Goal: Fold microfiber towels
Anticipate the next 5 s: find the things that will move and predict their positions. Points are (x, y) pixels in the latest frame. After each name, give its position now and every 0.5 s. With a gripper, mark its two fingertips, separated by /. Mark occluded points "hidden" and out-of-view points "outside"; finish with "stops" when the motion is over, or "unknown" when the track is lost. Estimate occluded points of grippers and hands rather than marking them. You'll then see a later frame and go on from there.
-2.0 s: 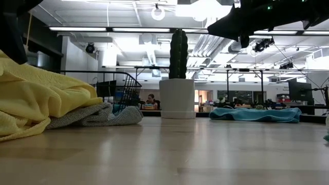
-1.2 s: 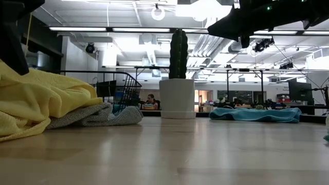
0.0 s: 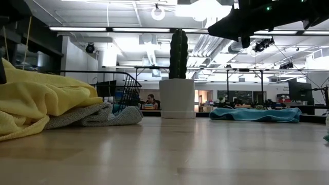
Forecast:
yellow microfiber towel: (35, 99) (35, 99) (35, 99) (35, 99) (35, 99) (35, 99) (35, 100) (37, 86) (40, 72) (66, 69) (49, 90)
robot's left gripper: outside outside outside (2, 47)/outside (11, 42)/outside (1, 60)/outside (10, 45)/outside (8, 47)/outside outside outside outside
robot's right gripper: (207, 31)/(208, 33) (207, 31)/(208, 33) (207, 31)/(208, 33) (207, 31)/(209, 33) (207, 31)/(209, 33) (207, 31)/(208, 33) (207, 31)/(208, 33) (208, 31)/(209, 33) (207, 30)/(208, 33) (206, 24)/(206, 27) (213, 2)/(210, 7)

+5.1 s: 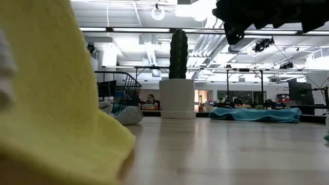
yellow microfiber towel: (44, 95) (39, 100) (48, 89) (82, 79) (102, 78) (103, 78) (102, 78) (101, 69) (121, 71) (159, 70) (177, 69)
robot's right gripper: (216, 6)/(213, 11) (181, 52)/(171, 64) (148, 32)/(143, 50) (162, 21)/(154, 50) (215, 81)/(200, 94) (216, 135)/(205, 134) (209, 128)/(204, 127) (237, 87)/(237, 88) outside (232, 1)/(232, 1) outside

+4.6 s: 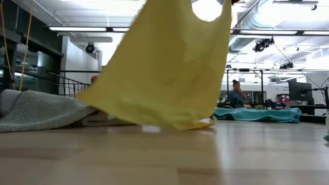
yellow microfiber towel: (167, 69) (179, 69) (190, 69) (202, 61) (200, 67) (200, 64) (202, 65) (211, 74) (209, 81) (203, 98) (201, 100)
robot's left gripper: outside outside outside outside outside outside outside outside (149, 26)/(149, 26) (153, 62)/(153, 62) (148, 69)/(148, 69)
robot's right gripper: (229, 3)/(229, 3) outside (242, 15)/(242, 15) outside (256, 8)/(256, 8) (245, 0)/(245, 0) (254, 13)/(254, 13) (317, 49)/(317, 49) (285, 59)/(285, 59) (258, 68)/(258, 68) (252, 71)/(252, 71)

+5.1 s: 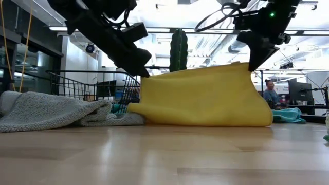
yellow microfiber towel: (200, 100) (199, 101) (197, 100) (196, 102) (197, 110) (198, 115) stops
folded teal towel: (109, 110) (109, 110) (109, 110) (109, 110) (109, 110) (109, 110) (109, 110) (109, 103) (110, 106) (110, 112) (110, 112)
robot's left gripper: (148, 69)/(148, 69) (146, 71)/(146, 71) (141, 70)/(141, 70) (140, 71)/(140, 71) (138, 69)/(140, 72) (157, 50)/(159, 50) (141, 80)/(144, 83) (126, 88)/(131, 88) (134, 78)/(138, 77) (156, 56)/(159, 56) (171, 85)/(173, 87)
robot's right gripper: (251, 71)/(251, 71) (246, 73)/(246, 73) (242, 72)/(242, 72) (238, 71)/(238, 71) (231, 72)/(236, 69) (241, 63)/(246, 61) (243, 67)/(246, 71) stops

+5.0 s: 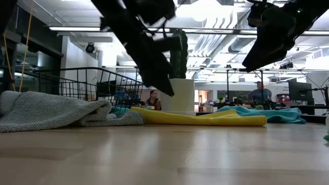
yellow microfiber towel: (198, 118) (198, 118) (199, 119) (199, 119) (199, 119) (199, 119) (206, 120) (213, 121) (219, 122) (224, 123) (226, 123)
grey microfiber towel: (63, 113) (63, 113) (63, 113) (63, 113) (63, 113) (63, 113) (62, 113) (62, 114) (61, 115) (58, 116) (45, 116)
robot's left gripper: (171, 85)/(173, 87) (154, 105)/(154, 105) (143, 110)/(143, 110) (157, 99)/(157, 99) (177, 112)/(177, 112) (179, 88)/(179, 88) (165, 115)/(165, 115) (167, 116)/(167, 116) (183, 114)/(183, 114) (139, 75)/(139, 75) (64, 114)/(64, 114)
robot's right gripper: (243, 65)/(246, 71) (243, 65)/(246, 71) (254, 68)/(256, 78) (251, 71)/(253, 79) (254, 73)/(255, 80) (256, 73)/(258, 81) (243, 100)/(249, 100) (255, 125)/(256, 124) (287, 133)/(287, 133) (292, 126)/(292, 126) (289, 124)/(289, 124)

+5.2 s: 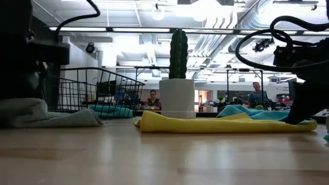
yellow microfiber towel: (226, 123) (223, 123) (215, 123) (209, 125) (210, 124) (215, 122) (221, 127) stops
robot's left gripper: (44, 100)/(44, 100) (79, 54)/(79, 54) (146, 63)/(146, 63) (135, 117)/(135, 117) (130, 75)/(130, 75) (143, 81)/(145, 81) (146, 81)/(149, 81) (159, 68)/(159, 69) (154, 97)/(147, 99) (146, 106)/(140, 108) (144, 110)/(137, 111)
robot's right gripper: (288, 125)/(288, 125) (284, 125)/(284, 125) (269, 124)/(269, 124) (281, 135)/(281, 135) (294, 108)/(294, 108) (268, 95)/(268, 95) (296, 101)/(293, 103) (292, 101)/(289, 103) (291, 101)/(288, 102) (285, 98)/(282, 100) (284, 98)/(281, 99)

